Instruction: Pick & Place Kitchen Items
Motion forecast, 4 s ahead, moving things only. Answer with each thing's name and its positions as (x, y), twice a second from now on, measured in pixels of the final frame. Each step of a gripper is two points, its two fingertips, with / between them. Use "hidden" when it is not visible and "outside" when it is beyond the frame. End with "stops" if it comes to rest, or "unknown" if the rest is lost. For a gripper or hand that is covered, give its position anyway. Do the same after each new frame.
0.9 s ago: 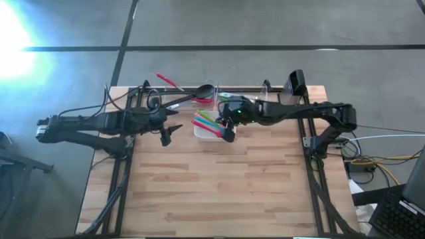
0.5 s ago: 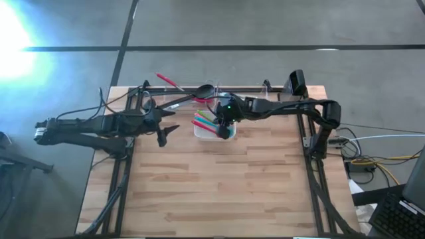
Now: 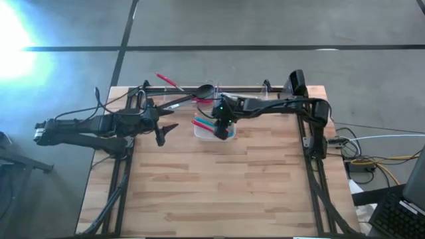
robot's left gripper: (175, 112)/(179, 124) (175, 113)/(179, 125) (175, 119)/(179, 130) (171, 129)/(174, 140) (167, 135)/(171, 145) stops
robot's right gripper: (215, 125)/(215, 125) (214, 124)/(214, 124) (214, 127)/(215, 122) (214, 127)/(216, 123) (234, 132)/(234, 131) (254, 137)/(254, 137) (263, 140)/(263, 140) (270, 131)/(270, 131) (269, 131)/(269, 131)

